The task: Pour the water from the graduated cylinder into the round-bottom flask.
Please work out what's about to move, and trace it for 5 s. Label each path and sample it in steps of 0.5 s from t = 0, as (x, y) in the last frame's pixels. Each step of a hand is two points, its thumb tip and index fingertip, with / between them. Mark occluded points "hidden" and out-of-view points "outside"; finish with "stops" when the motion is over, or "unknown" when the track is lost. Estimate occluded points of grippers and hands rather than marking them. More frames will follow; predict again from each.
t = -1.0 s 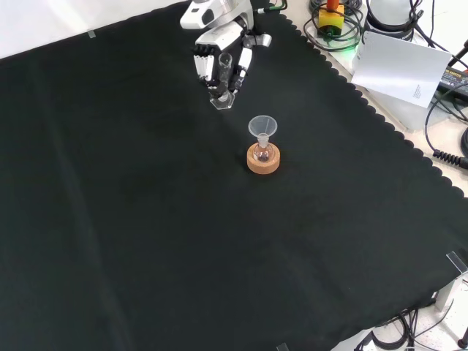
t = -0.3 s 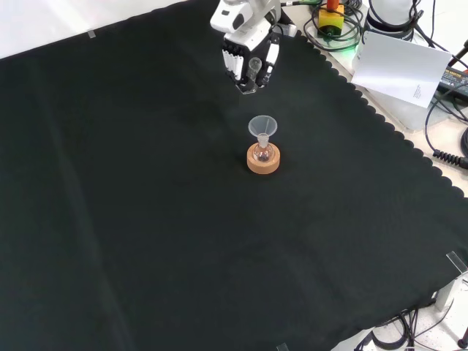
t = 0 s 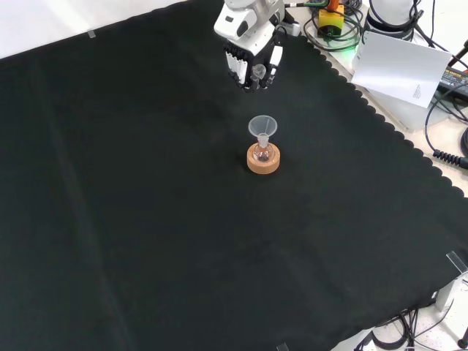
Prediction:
clear graduated cylinder: (254, 77) (251, 80) (252, 83) (252, 86) (252, 85) stops
white five-fingered robot hand: (265, 84)/(247, 86) (264, 89)/(246, 93) (267, 92)/(248, 97) (268, 96)/(248, 102) (267, 94)/(248, 101) (267, 93)/(247, 100) (267, 93)/(247, 100) (266, 92)/(247, 99) stops

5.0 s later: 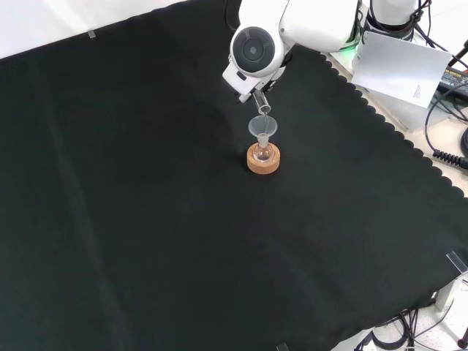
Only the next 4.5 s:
clear graduated cylinder: (251, 82) (251, 83) (250, 81) (249, 81) (249, 81) (249, 82) (249, 83) (243, 77) (236, 72) (230, 67)
white five-fingered robot hand: (265, 88)/(246, 97) (265, 88)/(246, 98) (264, 88)/(245, 97) (263, 87)/(244, 95) (263, 88)/(244, 96) (263, 88)/(244, 97) (263, 89)/(244, 98) (257, 84)/(237, 91) (250, 79)/(231, 84) (244, 75)/(224, 78)

